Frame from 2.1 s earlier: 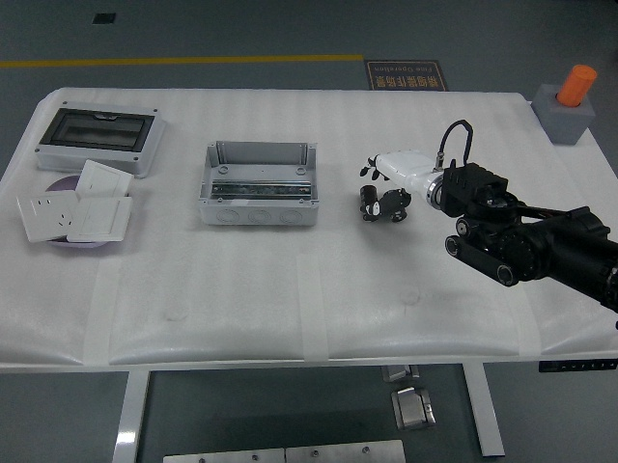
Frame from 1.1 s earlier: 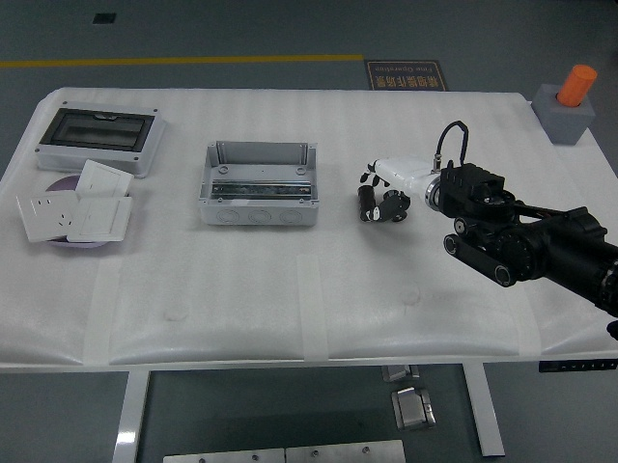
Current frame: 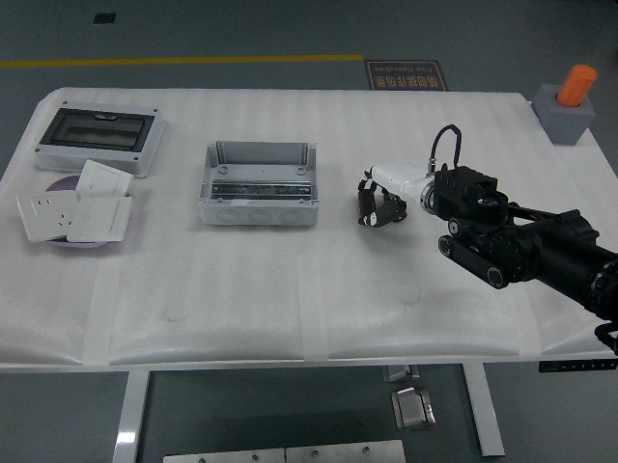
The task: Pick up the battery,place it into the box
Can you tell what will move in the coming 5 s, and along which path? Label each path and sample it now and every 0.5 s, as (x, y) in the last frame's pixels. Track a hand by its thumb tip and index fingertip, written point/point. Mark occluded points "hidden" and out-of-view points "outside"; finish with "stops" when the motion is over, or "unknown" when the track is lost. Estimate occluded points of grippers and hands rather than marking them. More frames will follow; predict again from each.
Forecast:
white robot hand: (359, 222)/(359, 189) (358, 223)/(359, 191) (358, 220)/(357, 186) (374, 213)/(358, 196) (373, 203)/(358, 193) (368, 197)/(357, 183) (366, 222)/(357, 175) (368, 230)/(358, 171) (371, 235)/(357, 180) (375, 239)/(359, 192) (378, 231)/(364, 193)

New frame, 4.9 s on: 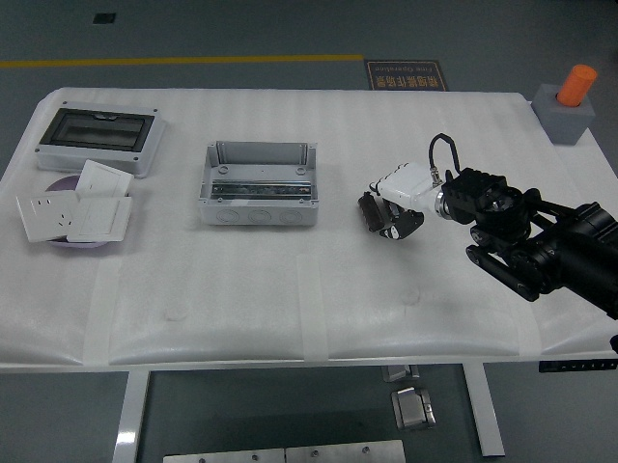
dark cylindrical battery: (371, 213) (367, 208) (365, 211) (354, 203) (323, 169) (302, 157) (288, 164) (286, 197) stops
white robot hand: (380, 232)/(365, 194) (372, 226)/(361, 189) (370, 227)/(358, 192) (357, 221)/(349, 184) (326, 190)/(319, 147) (304, 178)/(296, 134) (295, 189)/(284, 142) (292, 194)/(295, 139) (394, 211)/(395, 160) (390, 226)/(391, 173) (390, 226)/(391, 176)

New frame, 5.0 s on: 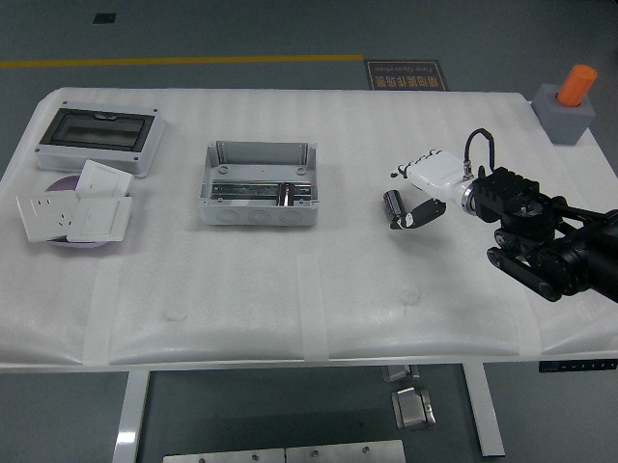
dark cylindrical battery: (395, 206) (394, 206) (391, 206) (389, 208) (388, 209) (388, 209) (385, 208) (329, 162) (291, 146) (281, 183) (253, 197)
white robot hand: (390, 226)/(391, 176) (398, 215)/(392, 182) (395, 216)/(388, 187) (391, 220)/(385, 190) (389, 223)/(383, 192) (388, 222)/(383, 190) (384, 222)/(379, 189) (324, 177)/(325, 141) (283, 162)/(289, 125) (272, 176)/(278, 128) (284, 170)/(297, 102)

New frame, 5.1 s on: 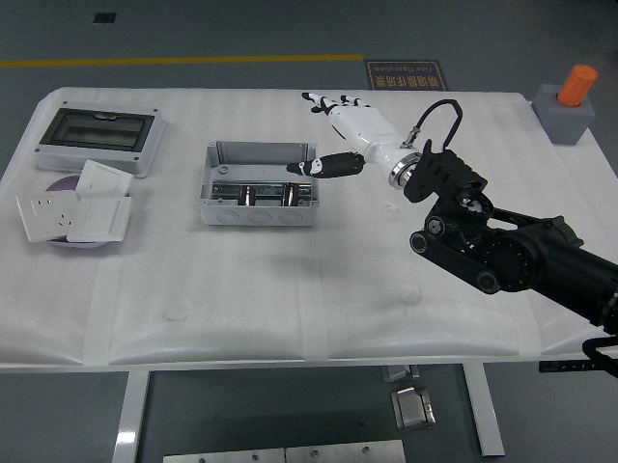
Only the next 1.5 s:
dark cylindrical battery: (246, 198) (226, 198) stops
white robot hand: (287, 168)/(302, 95) (375, 138)/(402, 67) (460, 84)/(501, 25) (493, 63)/(538, 14)

